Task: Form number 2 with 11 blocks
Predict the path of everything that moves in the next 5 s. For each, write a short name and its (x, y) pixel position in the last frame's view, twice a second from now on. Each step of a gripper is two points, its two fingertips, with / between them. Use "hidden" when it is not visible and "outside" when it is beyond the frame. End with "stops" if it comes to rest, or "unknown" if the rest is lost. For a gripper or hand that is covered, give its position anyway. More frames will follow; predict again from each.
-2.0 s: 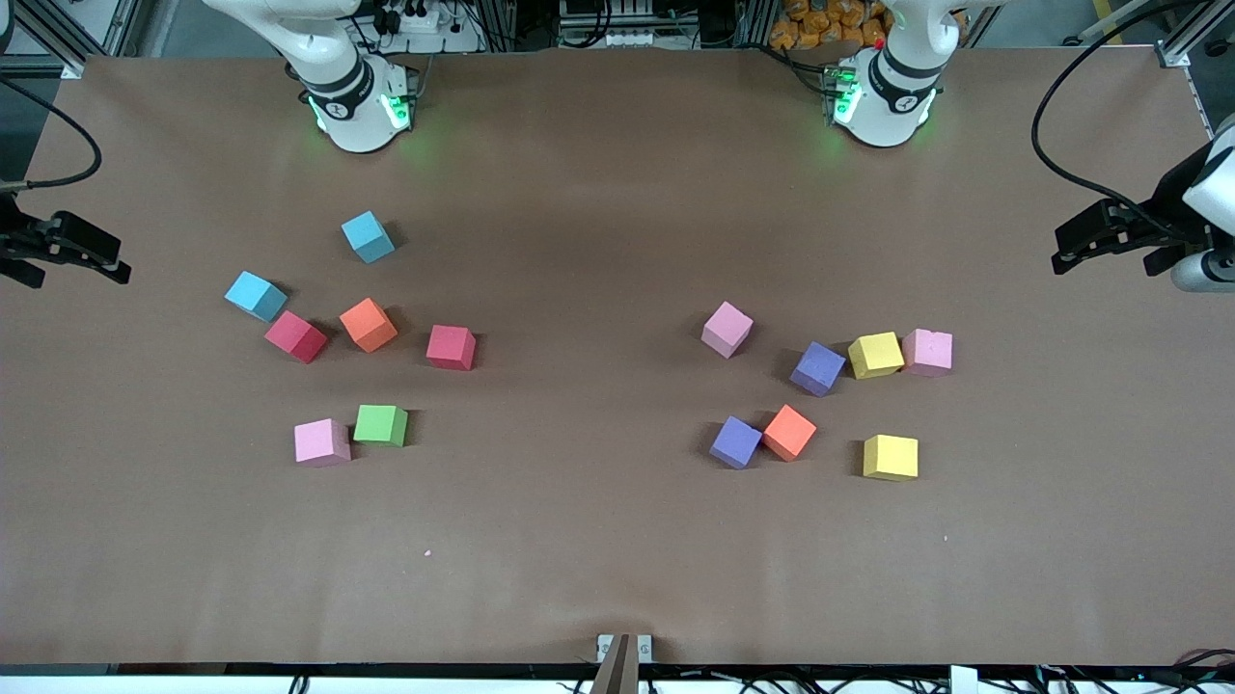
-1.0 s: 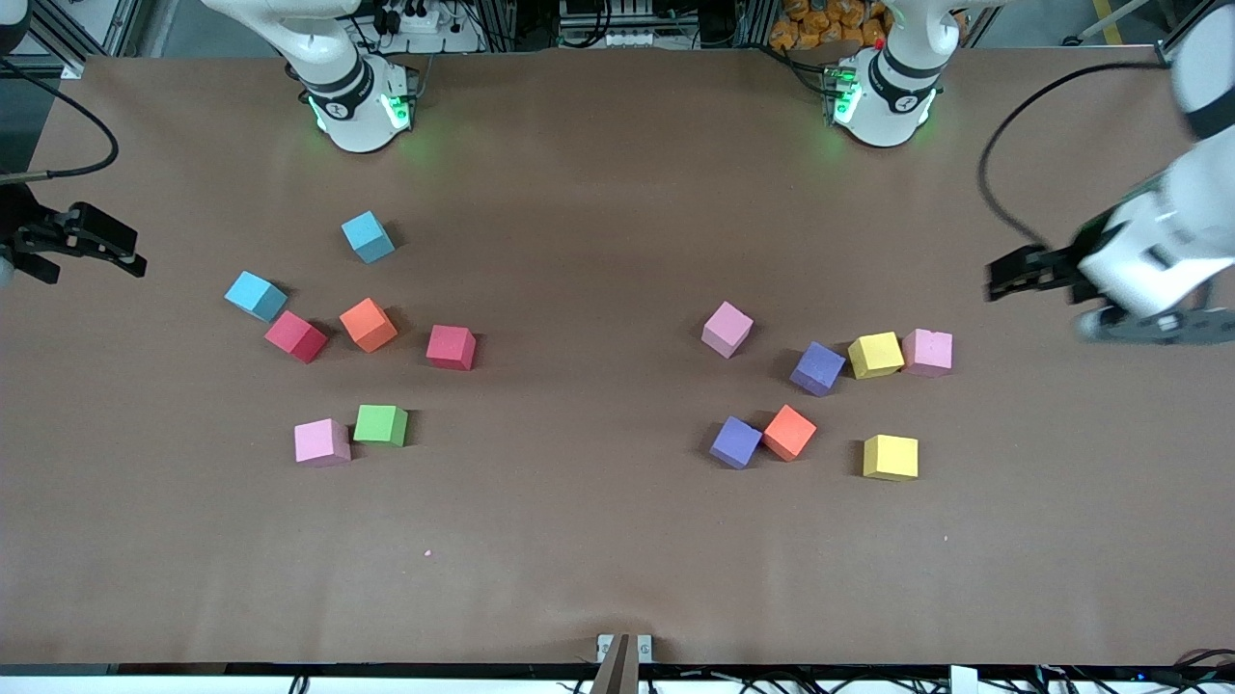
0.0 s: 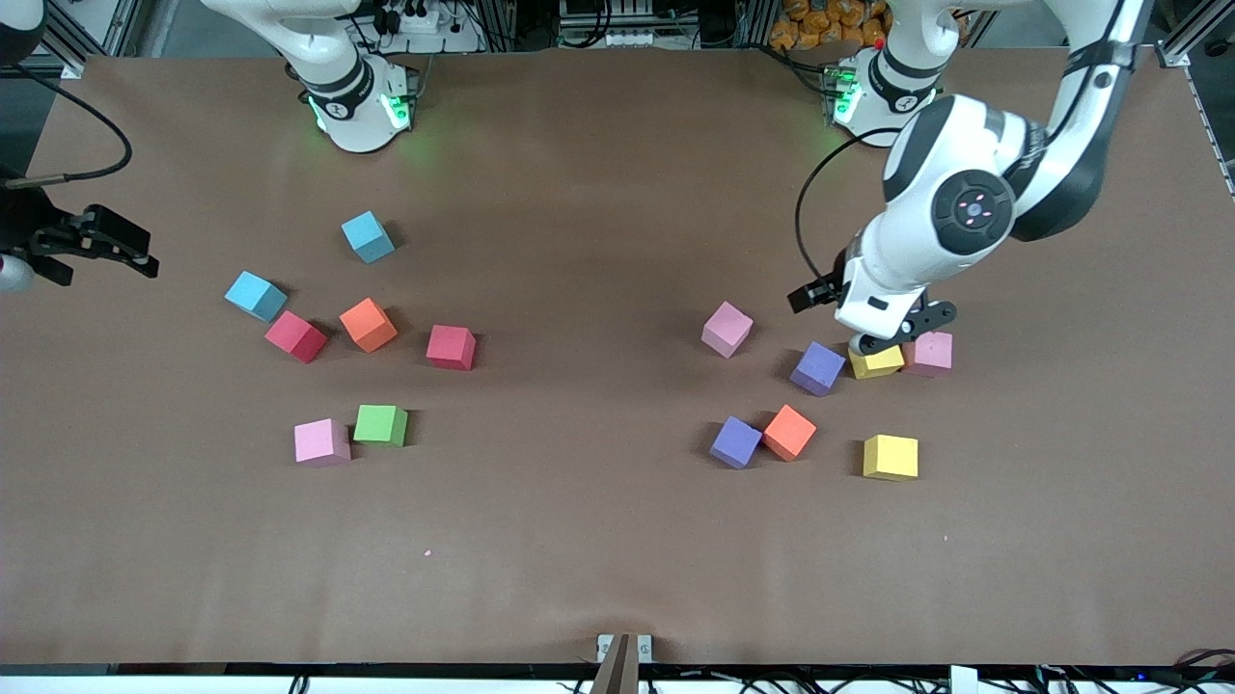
pink cube: (728, 328) (728, 328) (728, 328) (728, 328) (727, 328) (721, 329) (695, 309) (668, 290) (647, 258) (627, 223) (625, 221)
green cube: (380, 424) (380, 424) (380, 424) (380, 424) (380, 424) (380, 424) (380, 424) (380, 424) (384, 422) (389, 420) (403, 411)
robot's left gripper: (800, 305)/(854, 281) (764, 323)/(805, 287) (722, 341)/(755, 302) (706, 349)/(734, 309) (708, 341)/(737, 302) (714, 340)/(742, 303) (714, 337)/(732, 314) (655, 293)/(681, 278) (603, 224)/(633, 221) (604, 211)/(632, 211) (615, 207)/(643, 206)
robot's right gripper: (76, 279)/(155, 272) (120, 305)/(196, 295) (184, 336)/(252, 324) (239, 369)/(300, 358) (292, 385)/(347, 371) (313, 397)/(366, 379) (352, 430)/(402, 416) (351, 435)/(401, 423) (355, 439)/(404, 427) (370, 438)/(405, 430) (382, 432)/(411, 424)

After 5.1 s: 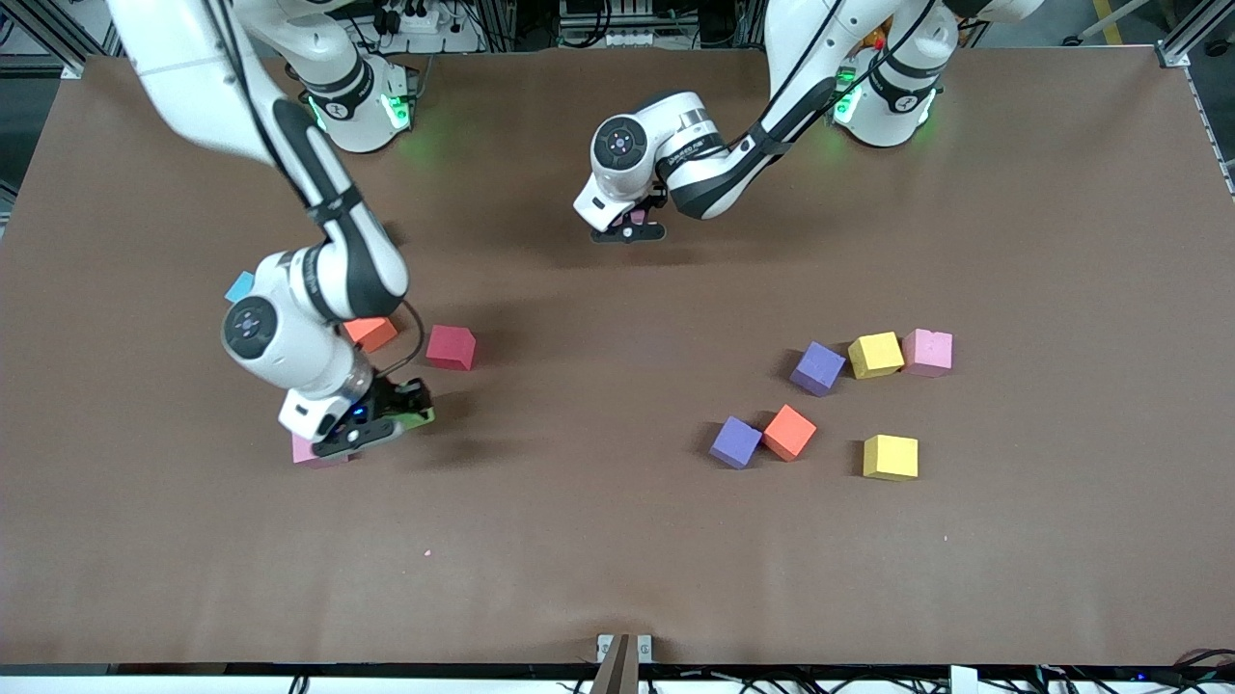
green cube: (407, 409) (432, 369) (431, 334) (422, 302) (501, 257) (557, 233) (571, 228) (575, 228) (583, 229) stops
robot's left gripper: (613, 209)/(641, 207) (611, 218)/(639, 217) (600, 229)/(645, 223) (613, 225)/(661, 211) (699, 304)/(745, 274) (825, 340)/(877, 314) (913, 345)/(971, 335) (937, 342)/(991, 341) (932, 342)/(985, 343) (921, 348)/(972, 350) (916, 349)/(966, 351)
robot's right gripper: (395, 425)/(424, 415) (429, 390)/(456, 370) (425, 350)/(447, 324) (417, 320)/(433, 291) (508, 264)/(512, 235) (585, 240)/(584, 214) (578, 246)/(579, 220) (583, 244)/(584, 218) (593, 247)/(593, 222) stops

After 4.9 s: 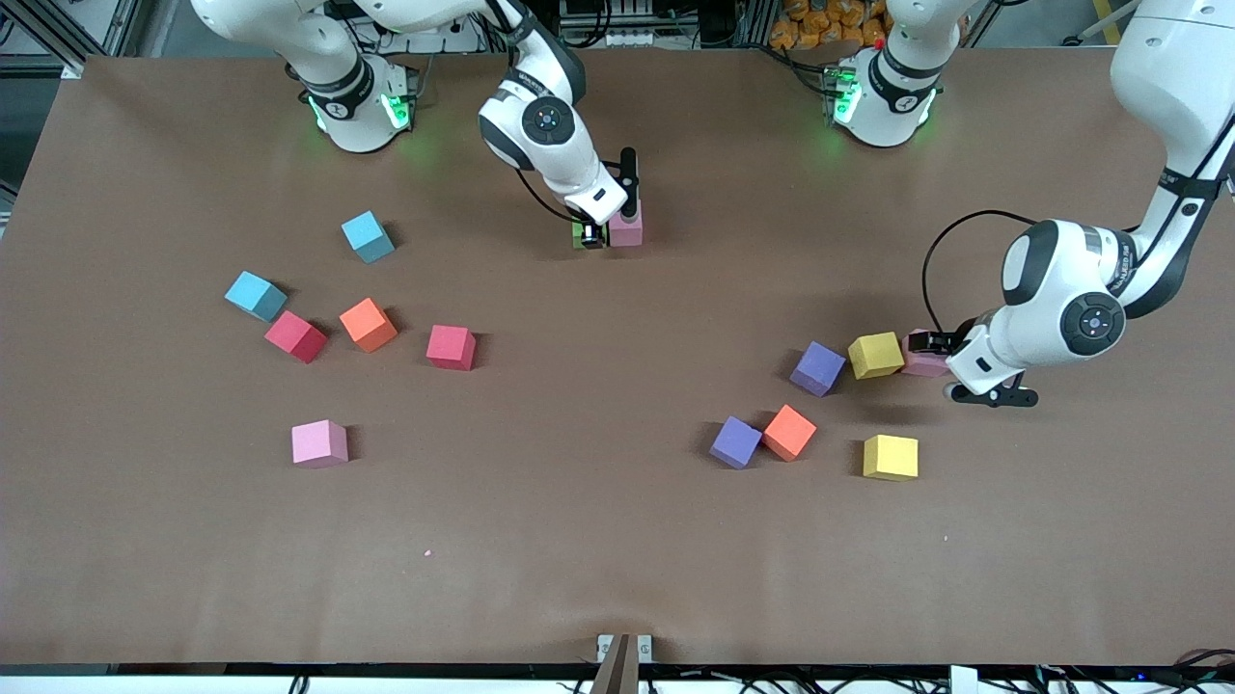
pink cube: (926, 351) (926, 351) (926, 353) (928, 355) (953, 358) (981, 357) (950, 360) (867, 341) (801, 315) (739, 289) (702, 265)
robot's left gripper: (917, 348)/(968, 351) (909, 350)/(959, 353) (908, 354)/(952, 356) (914, 358)/(945, 359) (940, 362)/(970, 363) (980, 365)/(1012, 362) (937, 370)/(969, 362) (858, 357)/(889, 342) (755, 325)/(782, 305) (718, 310)/(737, 286) (699, 276)/(710, 247)
robot's right gripper: (600, 242)/(599, 217) (599, 242)/(599, 217) (601, 243)/(601, 218) (601, 244)/(601, 216) (600, 249)/(599, 207) (598, 240)/(597, 197) (571, 235)/(570, 188) (475, 275)/(487, 224) (363, 331)/(390, 282) (290, 387)/(328, 340) (298, 437)/(317, 384)

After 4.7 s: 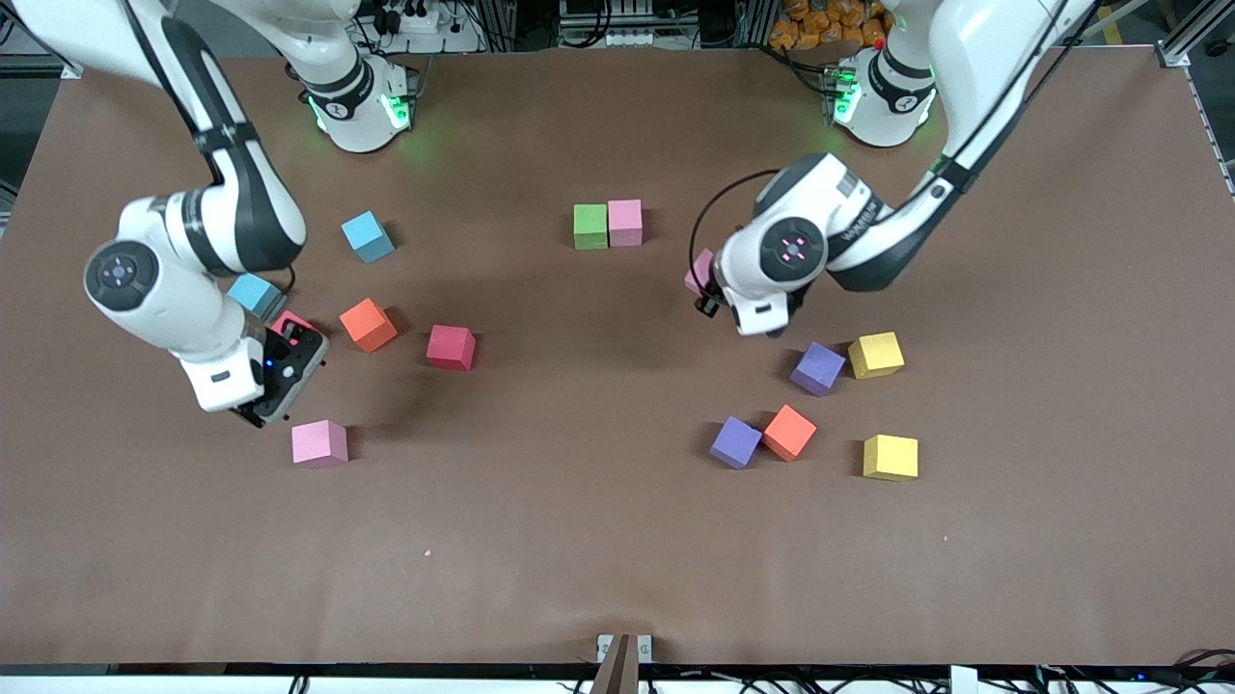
pink cube: (708, 276) (696, 255) (690, 240) (684, 230) (673, 222) (667, 217) stops
pink cube: (320, 443) (320, 443) (320, 443) (320, 443) (320, 443) (323, 446) (327, 429) (331, 400) (342, 390) (353, 383) (362, 377)
robot's left gripper: (705, 292)/(720, 265) (697, 266)/(703, 237) (697, 255)/(696, 228) (689, 245)/(686, 219) (676, 236)/(675, 211) (668, 230)/(668, 204) (669, 235)/(669, 210) (665, 234)/(664, 209) stops
robot's right gripper: (284, 417)/(317, 367) (308, 448)/(316, 396) (310, 456)/(311, 406) (311, 468)/(312, 419) (316, 469)/(318, 422) (320, 463)/(322, 433) (320, 449)/(323, 416) (323, 416)/(329, 384) (327, 405)/(332, 373) (344, 402)/(349, 369) (359, 392)/(365, 359)

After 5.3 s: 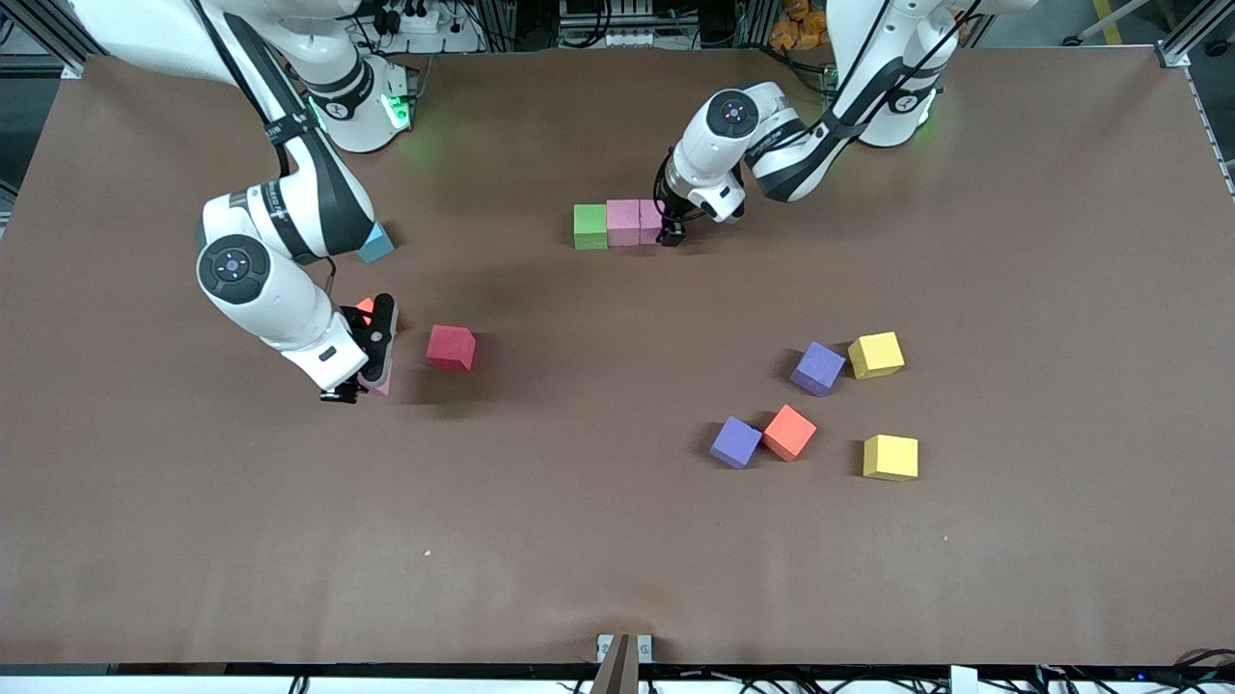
pink cube: (367, 374) (376, 369) (407, 352) (448, 334) (455, 328) (455, 326) (488, 310) (555, 266) (598, 269) (641, 273) (655, 269)
robot's left gripper: (660, 240)/(657, 206) (658, 249)/(654, 206) (654, 245)/(651, 202) (651, 243)/(649, 201) (655, 245)/(654, 203) (677, 272)/(679, 229) (694, 317)/(700, 272) (732, 364)/(747, 314) (776, 414)/(800, 367) (772, 419)/(810, 384) (769, 441)/(806, 404)
robot's right gripper: (360, 390)/(366, 358) (366, 386)/(374, 354) (397, 368)/(407, 336) (451, 338)/(466, 308) (446, 334)/(460, 304) (445, 333)/(460, 303) (472, 315)/(491, 287) (538, 268)/(566, 250) (604, 247)/(635, 239) (636, 275)/(666, 271) (640, 269)/(670, 266)

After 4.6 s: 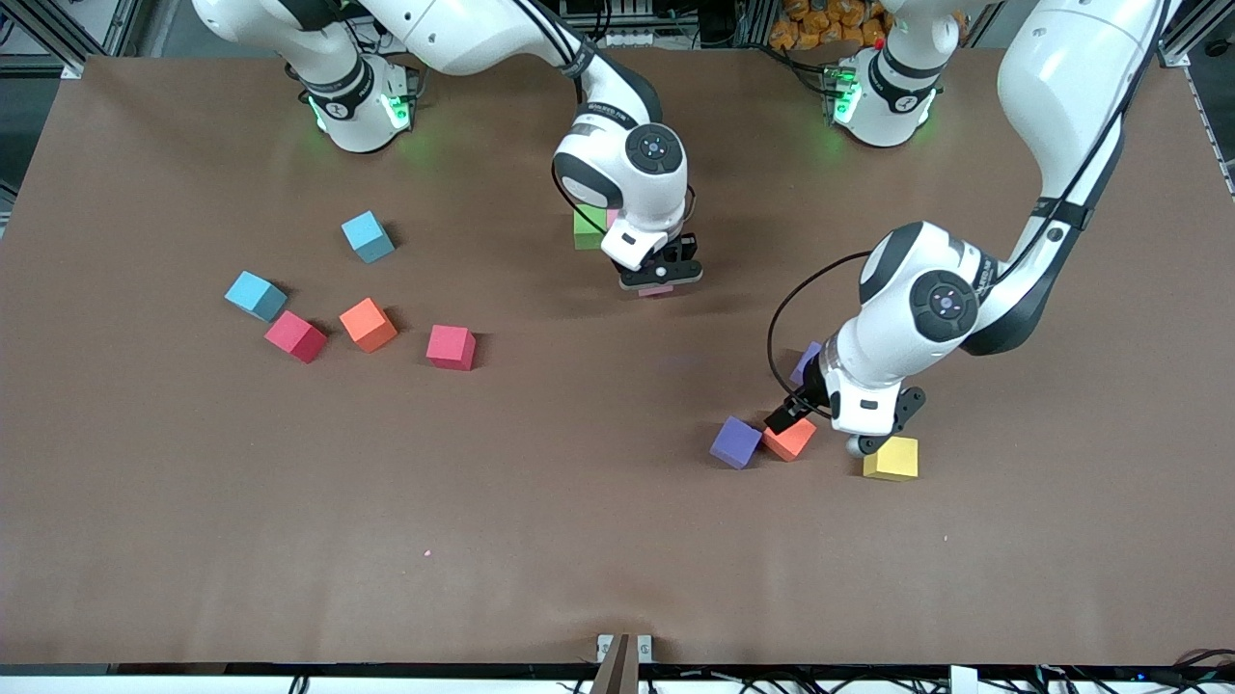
orange cube: (789, 432) (789, 432) (789, 432) (789, 432) (789, 432) (789, 432) (791, 433) (796, 436) (806, 434) (817, 419) (803, 381)
robot's left gripper: (773, 424)/(811, 389) (766, 446)/(802, 409) (774, 459)/(809, 421) (776, 459)/(810, 421) (776, 459)/(809, 421) (777, 458)/(809, 421) (779, 454)/(806, 423) (810, 463)/(827, 442) (811, 460)/(827, 440) (823, 446)/(844, 428) (805, 406)/(831, 395)
robot's right gripper: (638, 275)/(668, 271) (643, 263)/(673, 262) (642, 260)/(671, 258) (641, 260)/(670, 258) (643, 258)/(672, 255) (643, 257)/(671, 255) (643, 257)/(671, 255) (643, 257)/(671, 254) (634, 256)/(676, 252) (638, 249)/(687, 244) (568, 264)/(624, 253)

